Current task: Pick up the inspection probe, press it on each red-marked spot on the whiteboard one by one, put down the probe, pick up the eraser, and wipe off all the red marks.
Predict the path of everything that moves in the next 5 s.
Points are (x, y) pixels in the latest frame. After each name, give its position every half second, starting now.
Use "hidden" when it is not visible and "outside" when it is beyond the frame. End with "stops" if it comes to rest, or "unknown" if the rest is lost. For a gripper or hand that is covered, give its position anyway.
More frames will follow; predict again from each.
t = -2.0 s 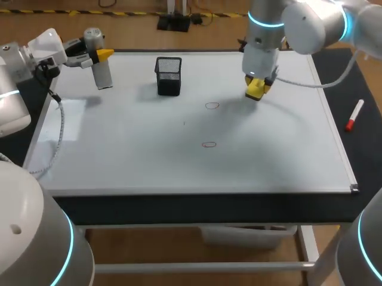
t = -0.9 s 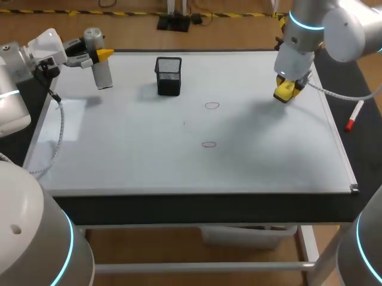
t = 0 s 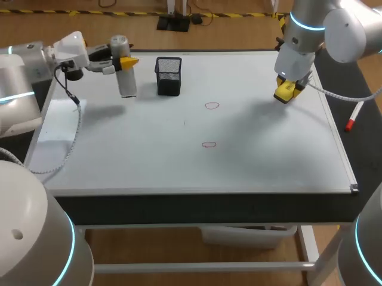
grey inspection probe: (124, 66) (142, 70) (159, 77) (179, 81) (194, 81) (204, 80) (215, 78) stops
robot's left gripper: (129, 51) (148, 55) (166, 62) (186, 67) (205, 67) (217, 66) (223, 64) (225, 65) stops

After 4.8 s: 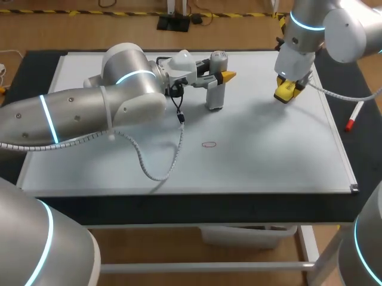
grey inspection probe: (217, 80) (216, 78) (208, 79) (186, 77) (161, 73) (142, 71) (126, 68) (117, 66) stops
yellow whiteboard eraser: (286, 91) (286, 91) (286, 91) (286, 91) (286, 91) (286, 91) (286, 91) (284, 91) (265, 91) (233, 97) (216, 101)
robot's left gripper: (225, 67) (225, 65) (215, 64) (194, 62) (168, 59) (148, 57) (133, 54) (122, 52) stops
robot's right gripper: (289, 90) (289, 90) (289, 90) (289, 90) (289, 90) (289, 90) (289, 90) (289, 90) (273, 89) (236, 95) (209, 102)

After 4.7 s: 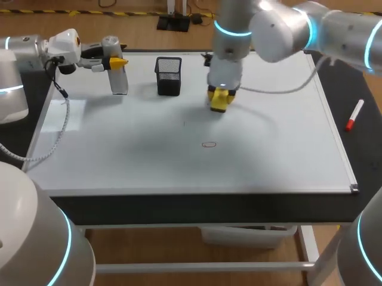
grey inspection probe: (115, 65) (115, 65) (115, 65) (115, 65) (115, 65) (115, 65) (115, 65) (115, 65) (115, 65) (115, 65) (124, 66)
yellow whiteboard eraser: (220, 100) (214, 102) (208, 104) (202, 105) (215, 105) (227, 104) (242, 98) (271, 94) (284, 93) stops
robot's left gripper: (122, 52) (122, 52) (122, 52) (122, 52) (122, 52) (122, 52) (122, 52) (122, 52) (122, 52) (122, 52) (131, 54)
robot's right gripper: (223, 99) (203, 102) (198, 103) (202, 105) (214, 104) (228, 104) (243, 97) (272, 93) (285, 93) stops

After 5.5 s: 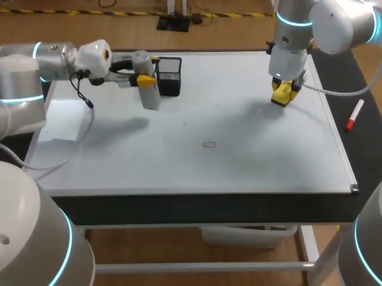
grey inspection probe: (146, 80) (171, 96) (190, 108) (203, 116) (207, 120) (208, 120) (208, 119) (202, 112) (177, 97) (147, 86) (133, 76)
robot's left gripper: (152, 67) (179, 85) (203, 96) (213, 105) (217, 109) (218, 110) (219, 110) (215, 101) (188, 85) (157, 73) (140, 62)

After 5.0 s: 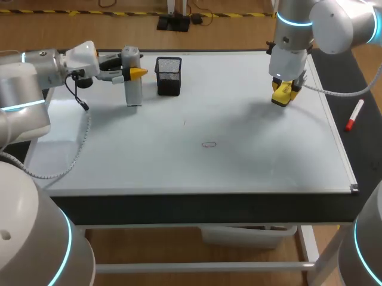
grey inspection probe: (133, 76) (127, 71) (124, 68) stops
yellow whiteboard eraser: (284, 94) (284, 94) (284, 94) (277, 95) (255, 104) (227, 119) (206, 135) (202, 142) (204, 143) (207, 143) (213, 143)
robot's left gripper: (140, 62) (133, 55) (130, 53) stops
robot's right gripper: (286, 93) (286, 93) (286, 93) (282, 95) (258, 102) (228, 119) (206, 134) (201, 142) (201, 144) (205, 144) (216, 143)

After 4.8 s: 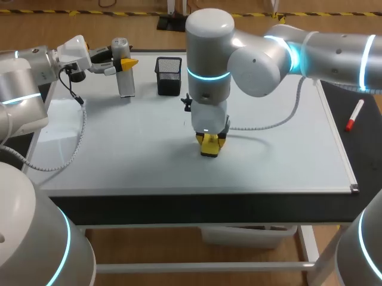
yellow whiteboard eraser: (210, 144) (218, 142) (220, 131) (220, 123) (220, 115) (220, 107) (220, 91) (220, 76) (216, 74) (213, 74) (213, 74)
robot's right gripper: (211, 143) (219, 142) (221, 131) (221, 123) (221, 123) (222, 108) (224, 85) (221, 76) (217, 74) (214, 74) (213, 74)

